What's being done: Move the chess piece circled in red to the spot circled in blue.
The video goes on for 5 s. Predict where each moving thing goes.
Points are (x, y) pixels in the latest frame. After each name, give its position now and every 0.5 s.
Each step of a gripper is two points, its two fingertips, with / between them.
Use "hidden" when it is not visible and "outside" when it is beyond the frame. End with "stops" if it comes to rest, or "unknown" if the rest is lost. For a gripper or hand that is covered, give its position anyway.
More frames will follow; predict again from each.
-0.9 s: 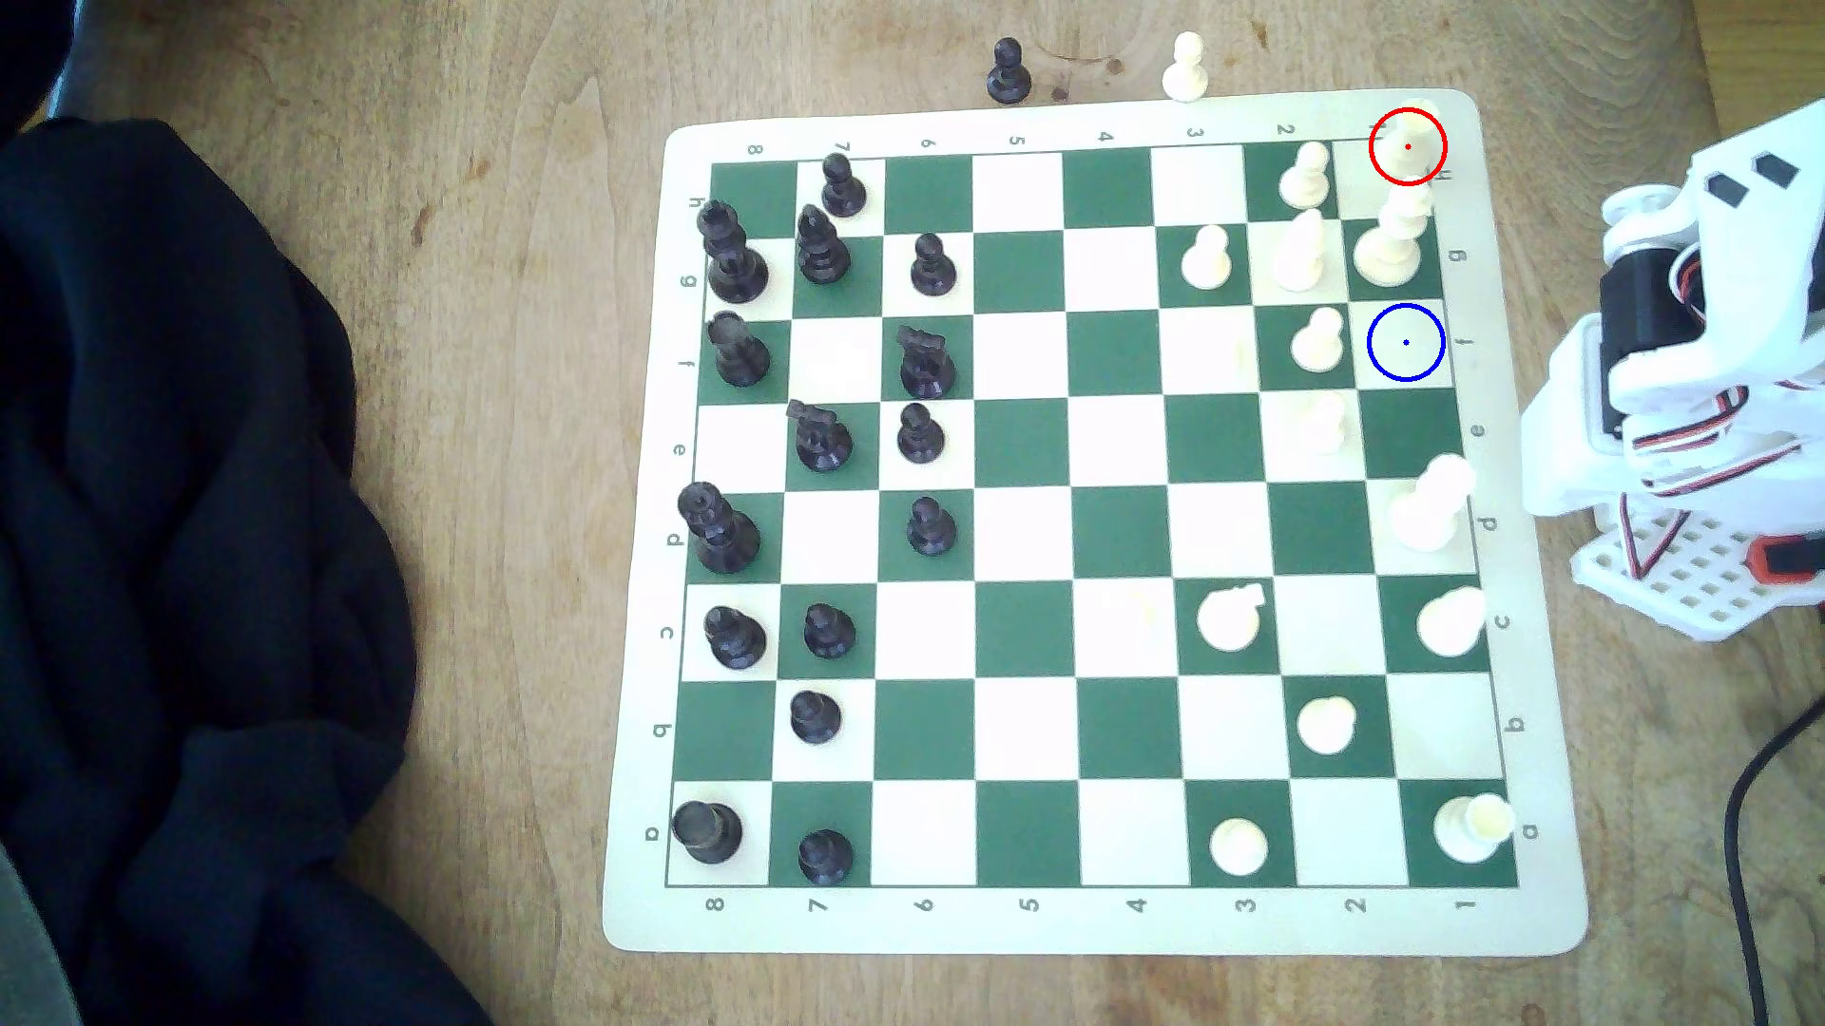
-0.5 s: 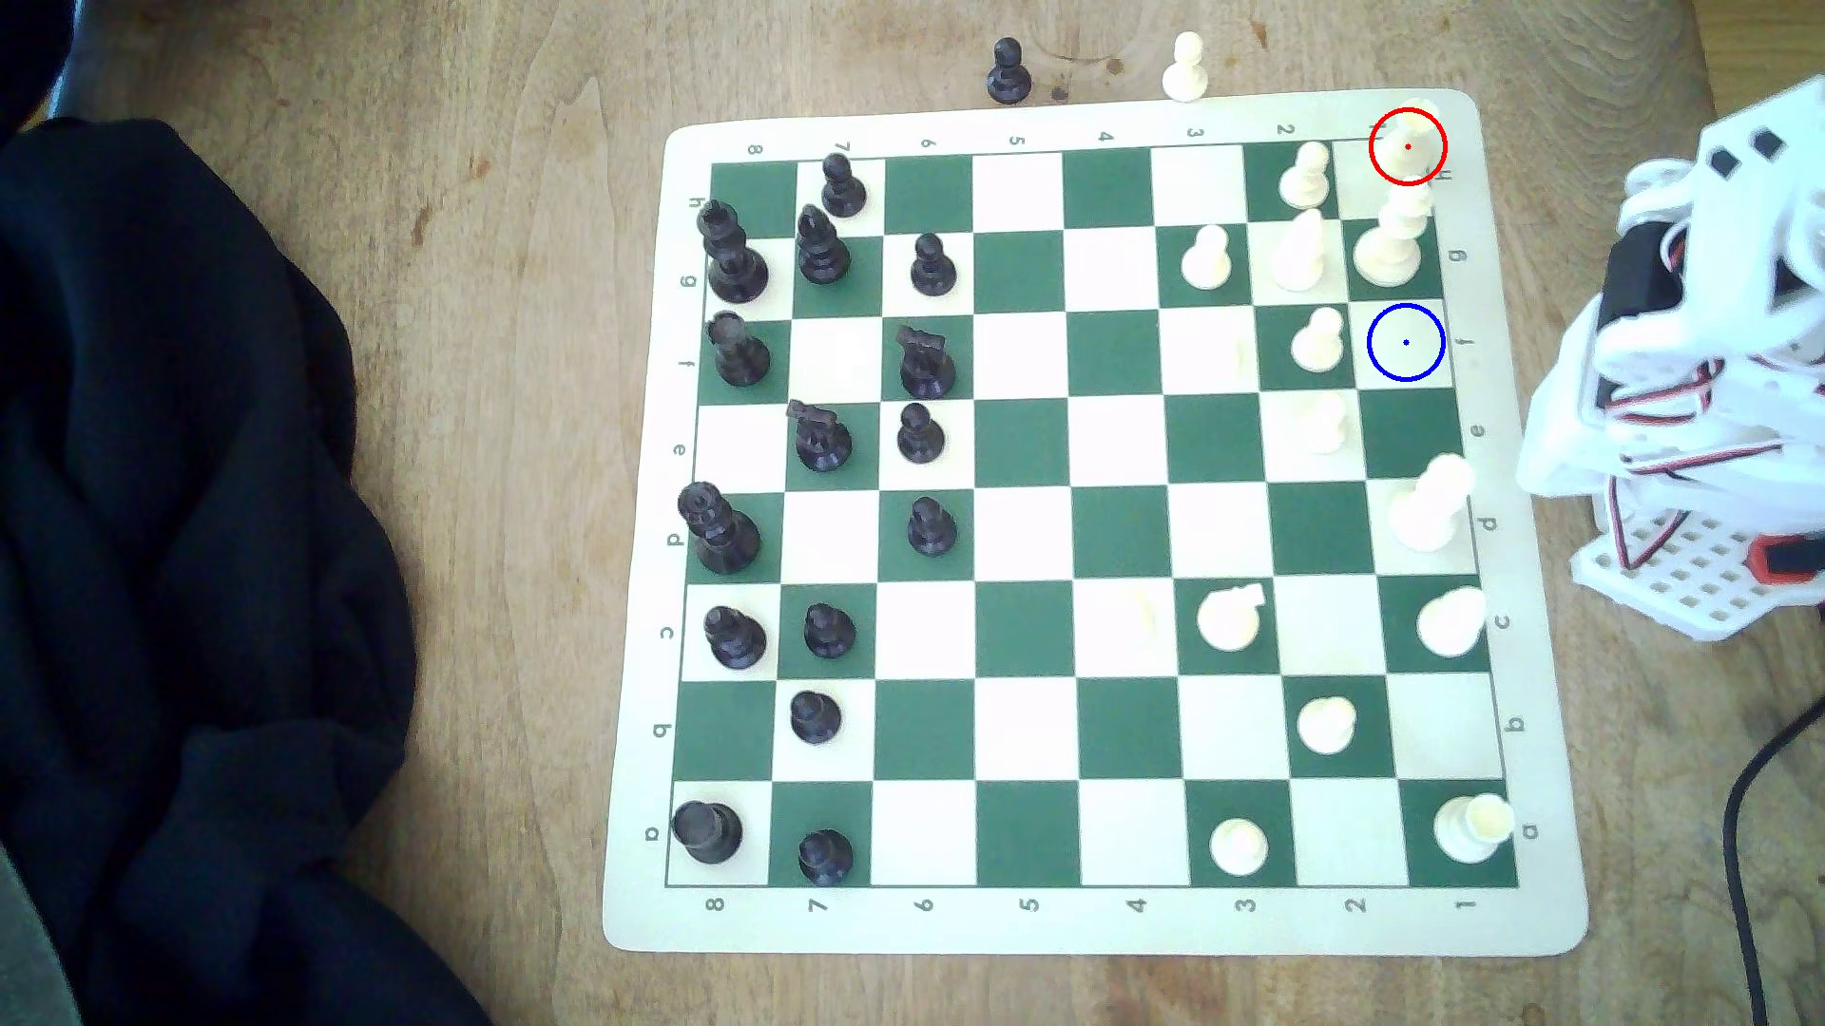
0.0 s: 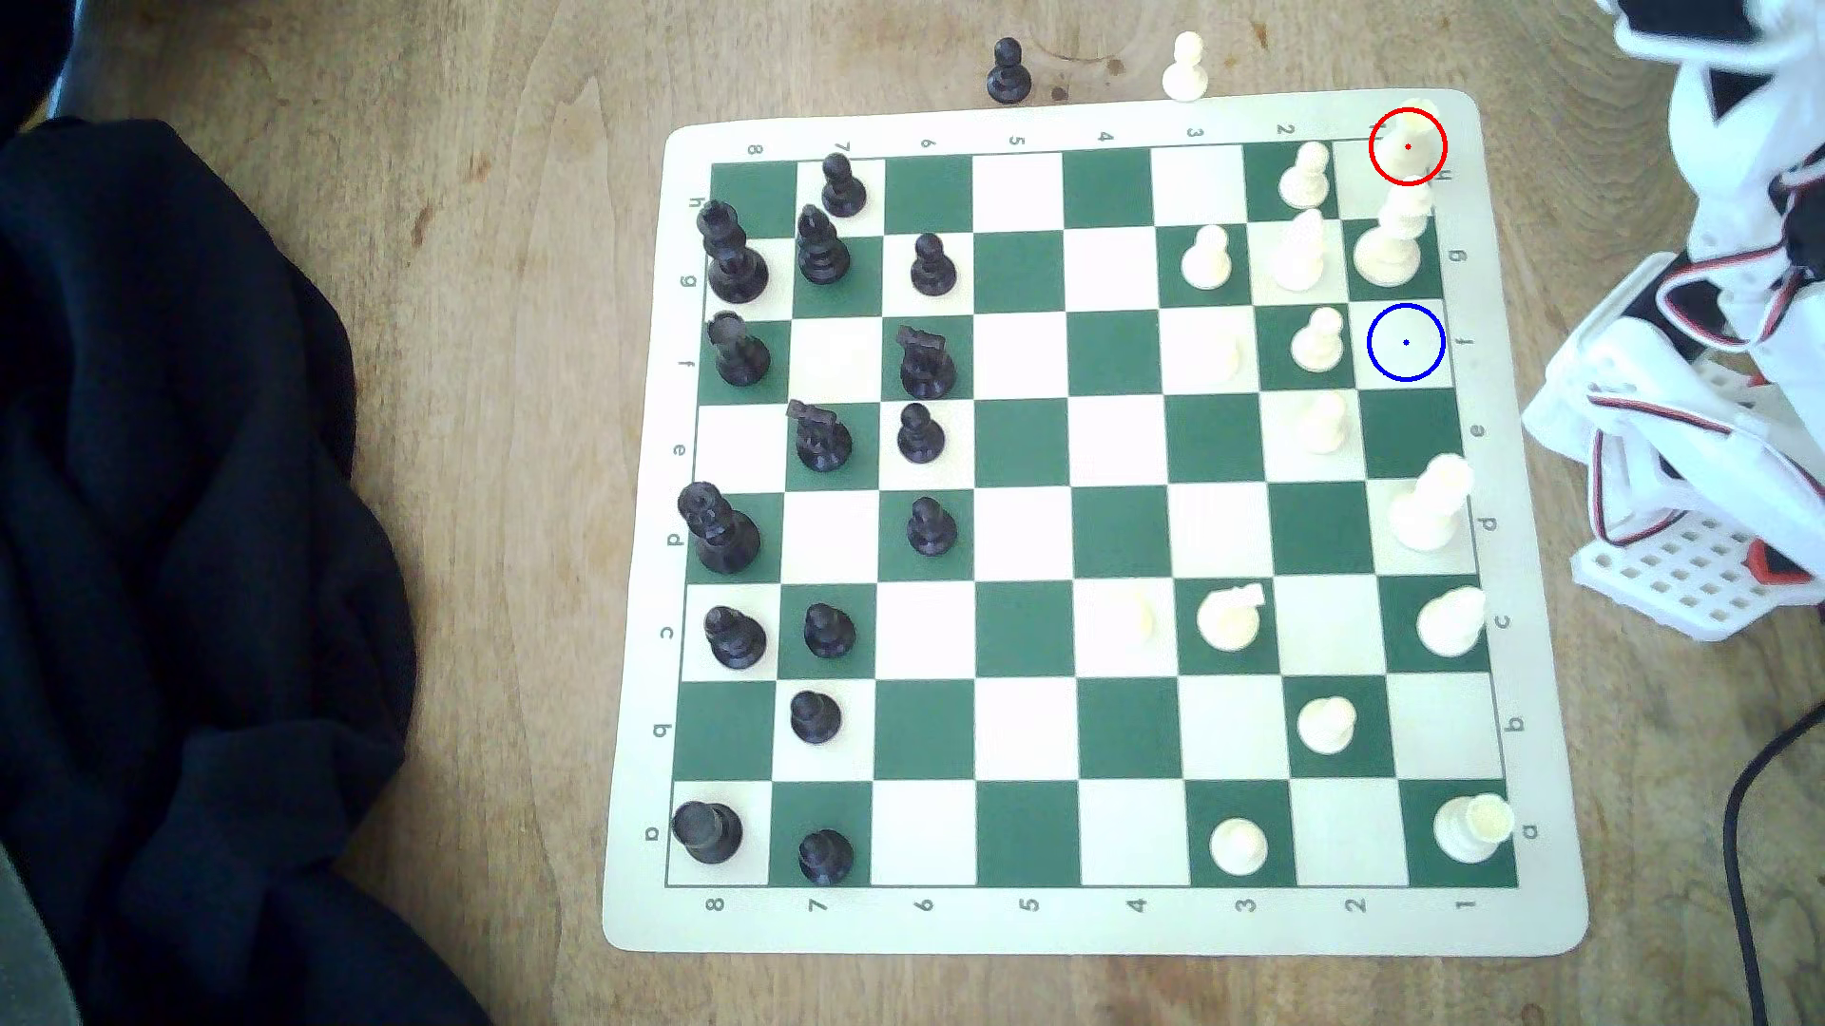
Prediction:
white rook: (1400, 157) (1400, 157) (1400, 157) (1400, 157) (1400, 157) (1400, 157) (1400, 157) (1400, 156) (1400, 155) (1404, 175) (1411, 210)
gripper: outside outside (1504, 80)/(1540, 68) (1457, 125)/(1512, 100) (1420, 118)/(1458, 100) (1404, 119)/(1446, 102) (1398, 121)/(1439, 104) (1382, 115)/(1416, 100) (1388, 116)/(1419, 102) (1392, 116)/(1412, 107) (1387, 8)/outside

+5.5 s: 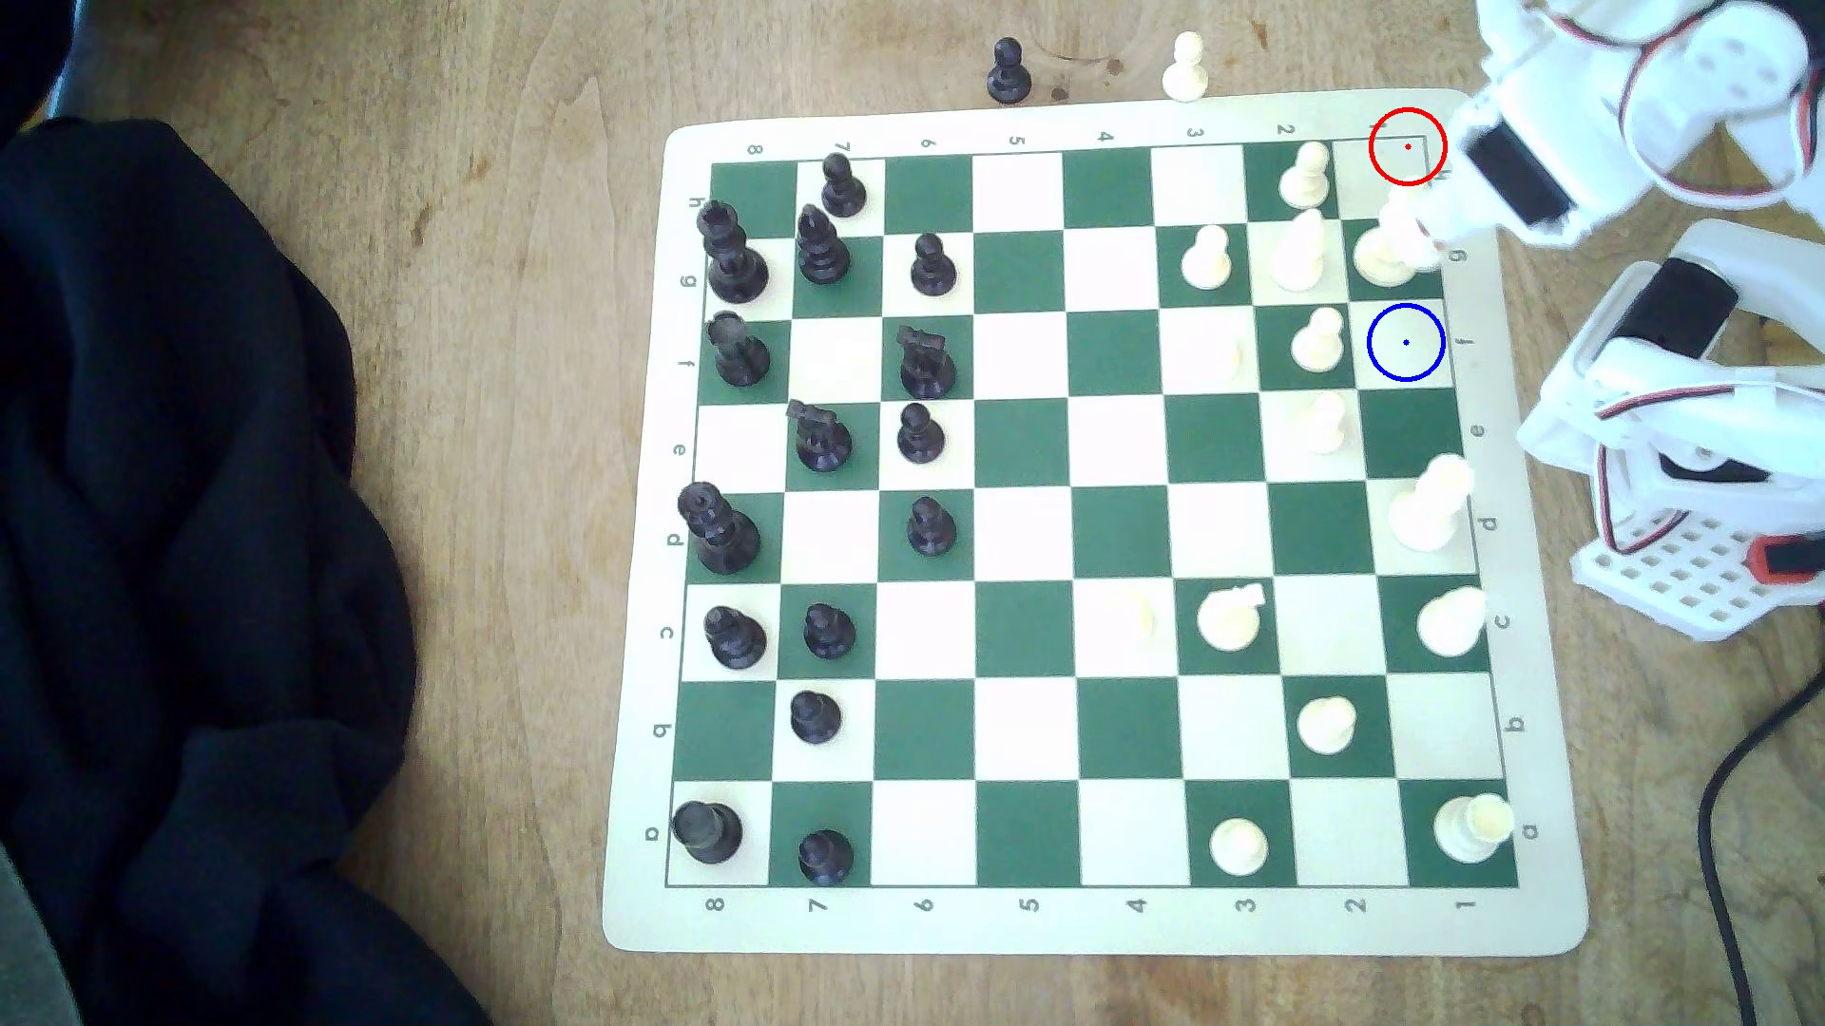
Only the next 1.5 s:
white rook: (1417, 245) (1415, 317) (1409, 337) (1409, 341)
gripper: (1426, 217)/(1440, 199) (1436, 297)/(1448, 279) (1415, 313)/(1426, 295) (1406, 313)/(1417, 296)

